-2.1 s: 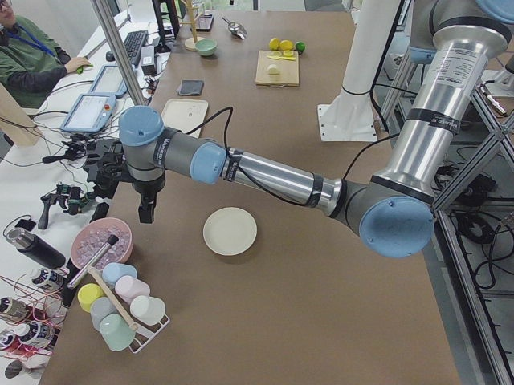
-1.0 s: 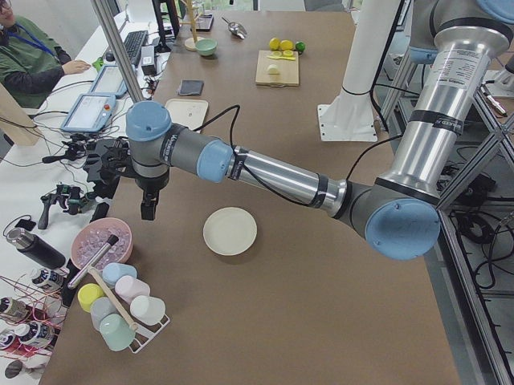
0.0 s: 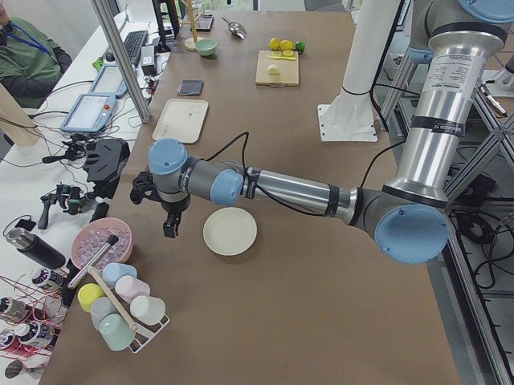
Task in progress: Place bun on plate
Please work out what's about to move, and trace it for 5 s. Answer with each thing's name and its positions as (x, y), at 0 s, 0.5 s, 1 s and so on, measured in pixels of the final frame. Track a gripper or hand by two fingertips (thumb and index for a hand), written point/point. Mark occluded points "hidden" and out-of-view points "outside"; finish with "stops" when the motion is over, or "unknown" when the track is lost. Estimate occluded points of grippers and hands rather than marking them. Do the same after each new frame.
round cream plate: (230, 231) (230, 231) (230, 231) (230, 231) (230, 231) (230, 231) (231, 231) (232, 230) (225, 223) (210, 185) (210, 143)
robot's left gripper: (175, 235)/(184, 209) (180, 257)/(192, 232) (189, 257)/(201, 234) (197, 254)/(210, 234) (203, 254)/(215, 236) (207, 254)/(218, 237) (210, 252)/(219, 239) (213, 252)/(221, 241) (213, 247)/(214, 246) (191, 209)/(192, 208) (194, 156)/(195, 155)

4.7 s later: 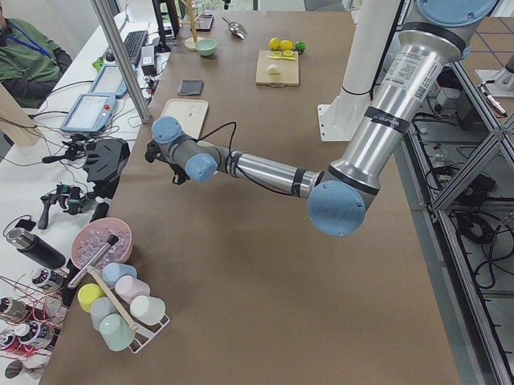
round cream plate: (202, 158) (218, 128) (234, 115) (243, 111) (247, 114) stops
robot's left gripper: (188, 181)/(188, 180) (205, 141)/(205, 140) (228, 126)/(228, 125) (246, 124)/(247, 123) (250, 127)/(251, 122) (237, 125)/(240, 108) (210, 130)/(215, 111) (186, 144)/(194, 126) (183, 146)/(191, 129) (181, 149)/(190, 131) (176, 150)/(186, 133)
robot's right gripper: (225, 8)/(223, 0) (226, 11)/(224, 3) (226, 12)/(224, 4) (227, 14)/(224, 7) (227, 15)/(224, 8) (229, 20)/(225, 13) (235, 35)/(231, 28) (247, 46)/(243, 39) (256, 57)/(254, 49) (265, 67)/(263, 58) (273, 69)/(270, 60)

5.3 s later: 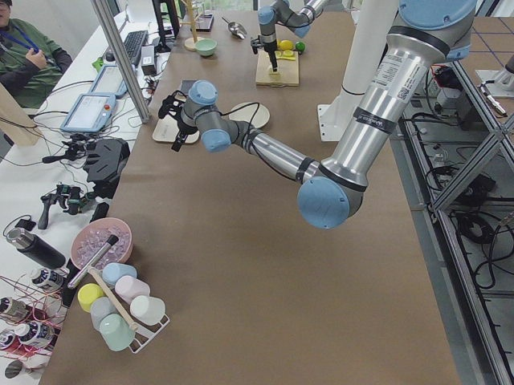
pale bun: (273, 70) (273, 70) (270, 72) (259, 77) (248, 83) (241, 90) (245, 104) (249, 111) (252, 118) (254, 123) (254, 123)
person's hand: (33, 50)/(40, 51) (35, 55)/(42, 58) (38, 61)/(45, 64) (44, 66)/(51, 69) (51, 71)/(57, 74) (55, 75)/(61, 78) (55, 75)/(61, 79) (55, 76)/(61, 79) (55, 76)/(61, 79) (55, 76)/(61, 78) (50, 74)/(56, 77)
robot's left gripper: (175, 149)/(185, 132) (174, 153)/(184, 136) (172, 155)/(182, 137) (173, 153)/(183, 136) (173, 153)/(183, 135) (174, 154)/(183, 136) (174, 156)/(183, 139) (172, 158)/(180, 140) (171, 158)/(180, 140) (170, 158)/(178, 140) (160, 176)/(167, 156)
robot's right gripper: (274, 71)/(271, 61) (274, 71)/(272, 64) (272, 69)/(272, 68) (258, 67)/(257, 66) (244, 75)/(244, 74) (240, 93)/(240, 92) (247, 104)/(246, 104) (252, 109)/(248, 106) (254, 108)/(246, 101) (250, 104)/(242, 96) (228, 82)/(222, 74)

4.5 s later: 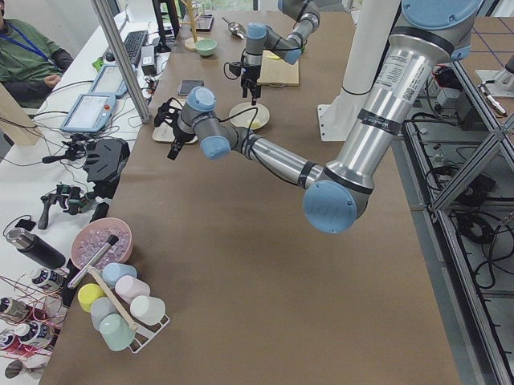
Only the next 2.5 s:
person's hand: (55, 76)/(61, 79) (51, 74)/(56, 77) (46, 72)/(52, 75) (59, 66)/(65, 70) (76, 59)/(84, 64) (93, 59)/(101, 63)
robot's left gripper: (170, 158)/(179, 140) (161, 174)/(169, 154) (144, 203)/(149, 180) (138, 226)/(138, 201) (140, 240)/(137, 214) (142, 244)/(138, 217)
robot's right gripper: (251, 104)/(243, 97) (229, 84)/(223, 76) (213, 53)/(206, 46) (208, 30)/(202, 22) (211, 18)/(207, 9) (214, 12)/(212, 4)

